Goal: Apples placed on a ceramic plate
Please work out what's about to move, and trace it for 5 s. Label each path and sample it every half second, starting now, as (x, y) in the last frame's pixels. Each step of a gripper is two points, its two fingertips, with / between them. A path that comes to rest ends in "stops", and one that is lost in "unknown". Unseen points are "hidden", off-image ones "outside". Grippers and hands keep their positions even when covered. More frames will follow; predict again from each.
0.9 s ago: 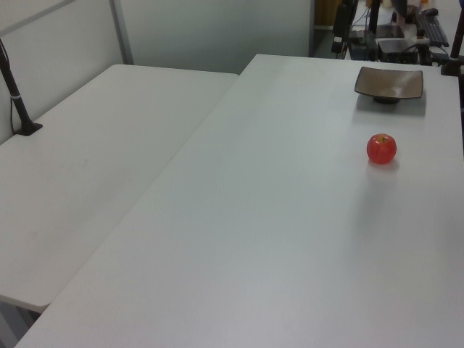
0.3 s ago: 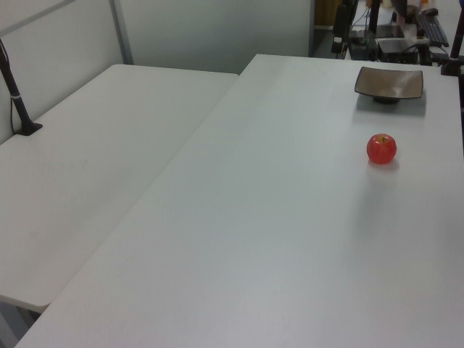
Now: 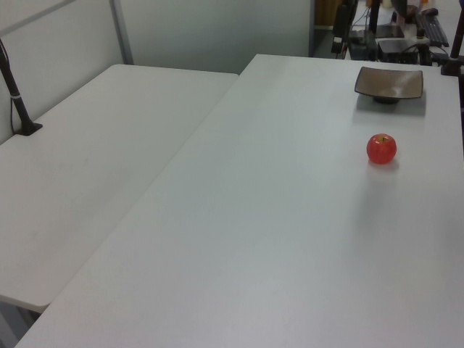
red apple: (381, 149) (381, 149) (381, 149) (381, 149) (381, 149) (381, 149) (381, 149) (381, 149) (381, 148) (378, 137) (368, 102)
gripper: (342, 43)/(336, 53) (342, 43)/(336, 54) (357, 50)/(355, 60) (391, 75)/(398, 87) (394, 109)/(402, 126) (390, 120)/(397, 139) (379, 133)/(385, 152) (380, 140)/(387, 159) (381, 143)/(387, 159) (378, 139)/(384, 154) (369, 96)/(371, 109)

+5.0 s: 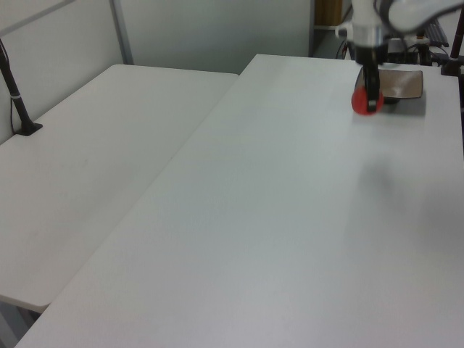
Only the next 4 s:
red apple: (368, 101) (368, 48) (386, 33) (379, 53) (383, 71) (387, 82) stops
gripper: (368, 95)/(370, 108) (370, 48)/(371, 58) (387, 33)/(392, 41) (379, 51)/(382, 60) (381, 72)/(385, 83) (386, 80)/(389, 91) (389, 80)/(394, 93) (380, 53)/(383, 67) (379, 9)/(369, 15)

